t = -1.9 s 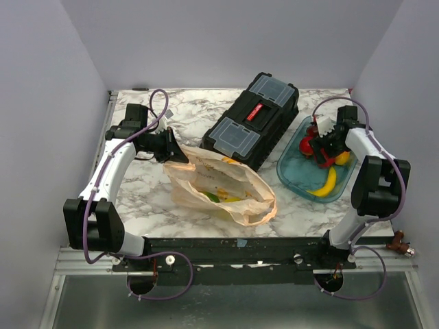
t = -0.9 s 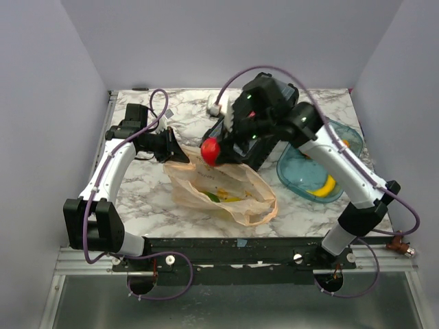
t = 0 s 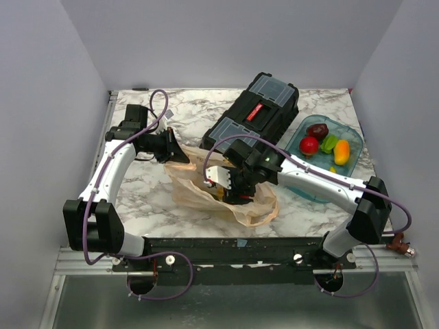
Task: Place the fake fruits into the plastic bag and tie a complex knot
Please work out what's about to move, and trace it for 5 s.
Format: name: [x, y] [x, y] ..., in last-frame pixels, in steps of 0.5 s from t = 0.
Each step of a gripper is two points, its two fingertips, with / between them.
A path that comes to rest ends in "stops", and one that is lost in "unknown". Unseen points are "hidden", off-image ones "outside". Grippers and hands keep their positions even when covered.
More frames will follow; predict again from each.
yellow-orange mango: [342, 152] [342, 152] [342, 152] [342, 152] [341, 152] [340, 152] [339, 152] [341, 143] [259, 131] [219, 170] [219, 188]
robot's right gripper: [238, 205]/[236, 186] [226, 196]/[227, 171] [264, 110]/[280, 97] [331, 134]/[352, 134] [335, 146]/[352, 146] [333, 152]/[348, 152] [332, 155]/[345, 155] [335, 153]/[346, 152] [265, 114]/[272, 106] [222, 193]/[222, 181] [227, 201]/[226, 179]

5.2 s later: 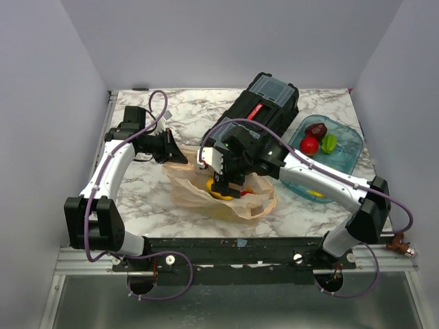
robot's left gripper: [187, 161]/[187, 161] [185, 160]/[186, 160] [185, 161]/[185, 161] [181, 164]/[181, 164] [181, 130]/[192, 158] [245, 185]/[237, 198] [263, 183]/[254, 194] [268, 186]/[255, 196] [271, 189]/[259, 196] [273, 172]/[273, 172] [254, 142]/[254, 142]
robot's right gripper: [221, 195]/[222, 170] [232, 171]/[246, 146] [251, 195]/[266, 179] [252, 172]/[252, 172] [241, 162]/[241, 162] [242, 163]/[242, 163] [241, 165]/[241, 165] [240, 166]/[240, 166] [239, 168]/[239, 168] [238, 150]/[245, 144] [264, 142]/[272, 130]

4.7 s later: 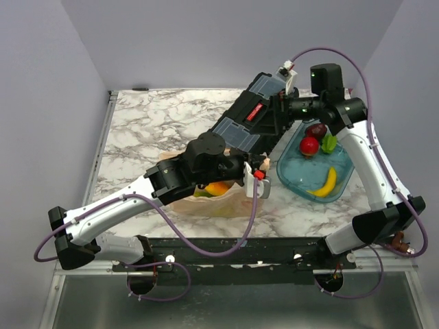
translucent peach plastic bag: [215, 185] [218, 184] [217, 183] [216, 183] [213, 183] [209, 185] [206, 185] [209, 184] [205, 175] [199, 170] [194, 173]
yellow-orange mango: [216, 187] [212, 182] hidden hidden hidden [209, 184] [208, 184] [207, 183] hidden hidden [196, 175]
black toolbox: [251, 121] [251, 121] [251, 121] [251, 121] [251, 121] [251, 121] [251, 121] [251, 121] [252, 110] [253, 104] [253, 104]
robot's left gripper: [266, 159]/[266, 159] [250, 135]/[250, 135] [247, 129]/[247, 129] [215, 123]/[224, 136] [229, 128]/[237, 157] [243, 154]/[243, 154] [233, 152]/[233, 152] [220, 150]/[220, 150] [215, 133]/[215, 133] [214, 117]/[215, 117] [221, 124]/[222, 124]
robot's right gripper: [250, 131]/[260, 124] [267, 152]/[273, 134] [236, 163]/[240, 141] [239, 159]/[239, 159] [234, 163]/[234, 163] [230, 171]/[231, 161] [226, 174]/[228, 166] [227, 163]/[227, 163] [226, 134]/[226, 134] [228, 150]/[238, 128] [204, 143]/[217, 123]

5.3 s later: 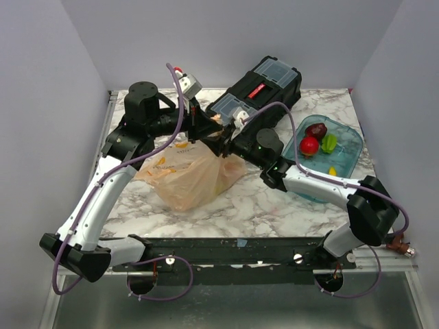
translucent peach plastic bag: [192, 173] [199, 176] [205, 178] [207, 179] [205, 180] [206, 181] [210, 180] [210, 175] stops
robot's left gripper: [223, 126]/[223, 126] [198, 121]/[208, 133] [180, 172]/[182, 179] [179, 180]/[181, 188] [187, 158]/[189, 163] [174, 176]/[182, 187] [188, 166]/[188, 167] [178, 145]/[178, 145] [167, 125]/[183, 139] [175, 133]/[189, 143] [192, 134]/[192, 134]
robot's right gripper: [202, 137]/[206, 132] [214, 155]/[214, 155] [217, 156]/[217, 156] [219, 161]/[219, 160] [218, 163]/[218, 163] [219, 165]/[219, 165] [223, 168]/[223, 167] [233, 170]/[233, 170] stops

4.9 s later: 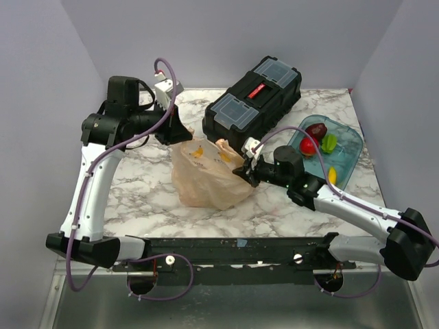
translucent peach plastic bag: [210, 175] [217, 181] [219, 182] [219, 181] [218, 179] [216, 182] [217, 179] stops
robot's left gripper: [192, 135]/[192, 136] [181, 144]/[181, 144] [180, 143]/[180, 144] [180, 141]/[180, 141] [181, 141]/[181, 141] [173, 148]/[175, 149] [161, 159]/[179, 176] [185, 152]/[192, 166] [189, 158]/[189, 158] stops
robot's right gripper: [233, 170]/[233, 170] [235, 164]/[241, 153] [227, 136]/[242, 110] [187, 170]/[195, 142] [176, 170]/[178, 164] [194, 183]/[194, 183] [191, 180]/[191, 180] [190, 177]/[190, 177] [193, 184]/[198, 161] [228, 138]/[238, 109] [237, 158]/[240, 136]

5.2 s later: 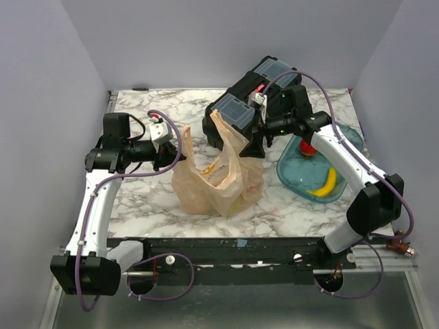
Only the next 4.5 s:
translucent peach plastic bag: [219, 178] [219, 178] [221, 182] [221, 186] [223, 186] stops
robot's left gripper: [187, 156]/[187, 156] [195, 158]/[195, 158] [214, 170]/[214, 170] [215, 161]/[215, 161] [212, 164]/[212, 164] [224, 156]/[224, 156] [223, 154]/[223, 154] [220, 157]/[221, 159] [224, 160]/[223, 181] [227, 174]/[220, 195]
robot's right gripper: [239, 155]/[241, 136] [232, 157]/[232, 157] [224, 158]/[224, 158] [230, 168]/[231, 164] [228, 169]/[228, 169] [229, 165]/[229, 165] [230, 178]/[233, 165] [229, 166]/[229, 166] stops

